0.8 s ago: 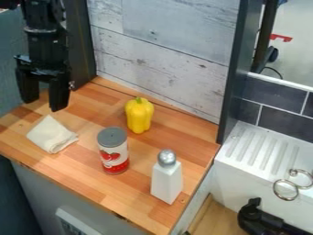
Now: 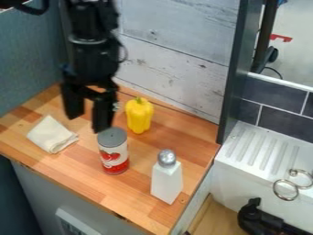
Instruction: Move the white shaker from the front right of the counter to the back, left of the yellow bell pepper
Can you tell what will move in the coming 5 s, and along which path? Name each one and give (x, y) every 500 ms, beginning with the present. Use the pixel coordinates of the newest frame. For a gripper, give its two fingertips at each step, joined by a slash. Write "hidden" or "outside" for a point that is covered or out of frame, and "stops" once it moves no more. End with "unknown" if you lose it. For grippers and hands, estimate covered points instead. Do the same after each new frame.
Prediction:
white salt shaker: (167, 178) (167, 178) (167, 178) (167, 178) (167, 178) (158, 167) (135, 129) (109, 97) (93, 91) (89, 96) (90, 100)
black robot gripper: (75, 117)/(101, 130) (115, 135)/(143, 151) (142, 148)/(171, 166) (149, 154)/(178, 173) (155, 161)/(185, 181) (144, 151)/(168, 167) (117, 114)/(142, 127) (91, 86)/(115, 94) (78, 85)/(100, 89) (76, 91)/(96, 94) (77, 93)/(97, 97)

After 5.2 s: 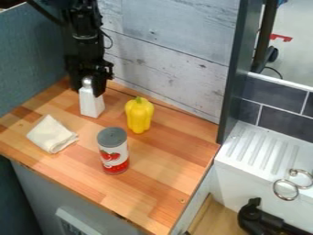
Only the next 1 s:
black robot gripper: (77, 91)/(98, 95) (65, 88)/(92, 92) (42, 94)/(71, 99)

